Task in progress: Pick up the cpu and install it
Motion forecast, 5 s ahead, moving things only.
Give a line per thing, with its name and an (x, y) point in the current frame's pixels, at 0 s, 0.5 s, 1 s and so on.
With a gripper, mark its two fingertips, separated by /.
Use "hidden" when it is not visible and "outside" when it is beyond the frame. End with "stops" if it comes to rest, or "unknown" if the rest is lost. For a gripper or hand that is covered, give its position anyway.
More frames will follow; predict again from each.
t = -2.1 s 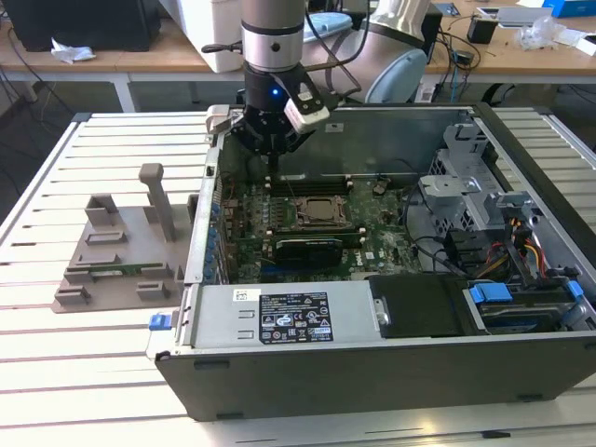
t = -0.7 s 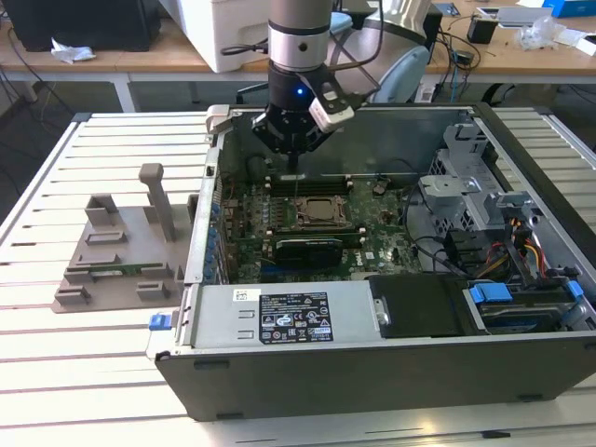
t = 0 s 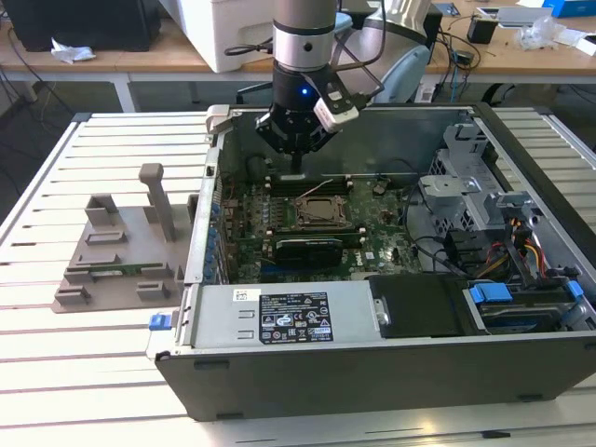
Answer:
gripper: (295, 170)/(295, 170) (295, 170)/(295, 170) (296, 170)/(295, 170) (297, 169)/(297, 169) (297, 170)/(296, 170) (297, 174)/(296, 174) (297, 178)/(296, 178) (298, 183)/(297, 183) (300, 184)/(299, 184) (303, 186)/(303, 186) (306, 188)/(305, 188)

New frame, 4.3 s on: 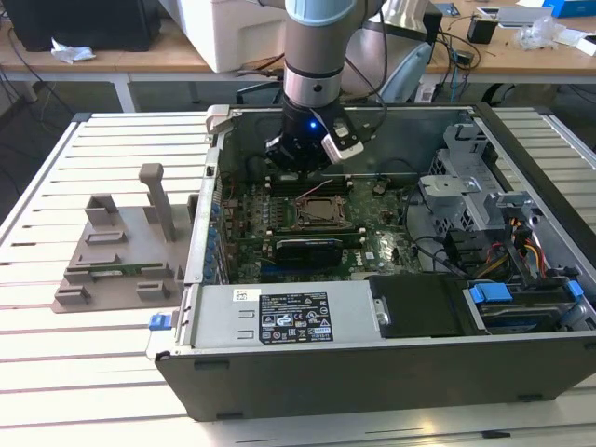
gripper: (302, 186)/(302, 186) (305, 187)/(305, 187) (307, 188)/(307, 188) (311, 189)/(311, 189) (315, 190)/(314, 190) (318, 191)/(318, 191) (321, 192)/(321, 192) stops

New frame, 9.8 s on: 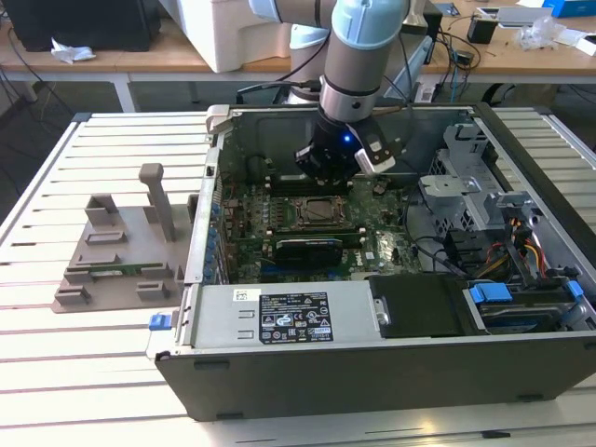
gripper: (325, 192)/(325, 192) (325, 192)/(325, 192) (326, 192)/(326, 192) (326, 193)/(326, 193) (326, 194)/(326, 194) (326, 193)/(326, 193) (328, 197)/(328, 197) (329, 205)/(329, 205) (330, 202)/(329, 202) (331, 193)/(331, 193) (332, 183)/(332, 183)

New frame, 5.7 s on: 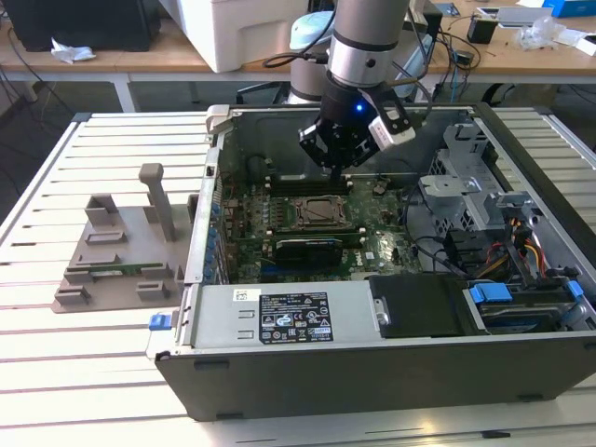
gripper: (332, 183)/(332, 183) (332, 183)/(332, 183) (332, 184)/(332, 184) (333, 190)/(333, 190) (334, 192)/(333, 192) (337, 192)/(337, 192) (345, 193)/(344, 193) (345, 193)/(344, 193) (342, 196)/(341, 196) (336, 207)/(336, 207) (328, 213)/(328, 214)

